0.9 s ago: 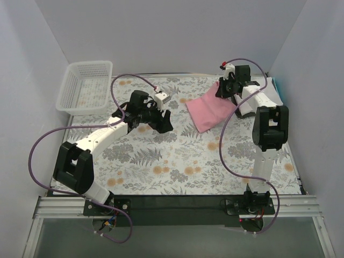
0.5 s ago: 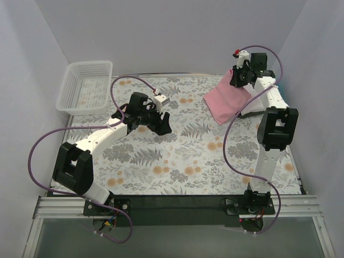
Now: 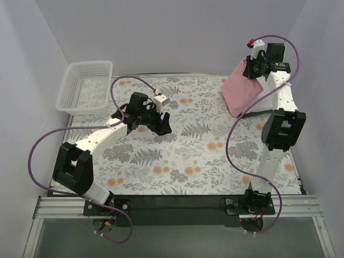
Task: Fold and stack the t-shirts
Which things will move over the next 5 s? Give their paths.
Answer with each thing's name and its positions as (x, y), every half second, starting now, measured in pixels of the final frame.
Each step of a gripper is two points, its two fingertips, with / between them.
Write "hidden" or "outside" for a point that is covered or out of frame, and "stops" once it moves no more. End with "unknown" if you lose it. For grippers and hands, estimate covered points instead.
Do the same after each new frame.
pink folded t-shirt: (241, 90) (248, 88) (252, 89) (253, 93) (256, 95) stops
robot's right gripper: (244, 74)/(245, 74) (251, 70)/(252, 70) (260, 73)/(262, 73) (262, 79)/(263, 78) (265, 88)/(267, 87) (265, 87)/(279, 82) (274, 68)/(279, 66) (270, 89)/(271, 89) (277, 92)/(279, 92) (276, 76)/(277, 76) (270, 77)/(271, 77)

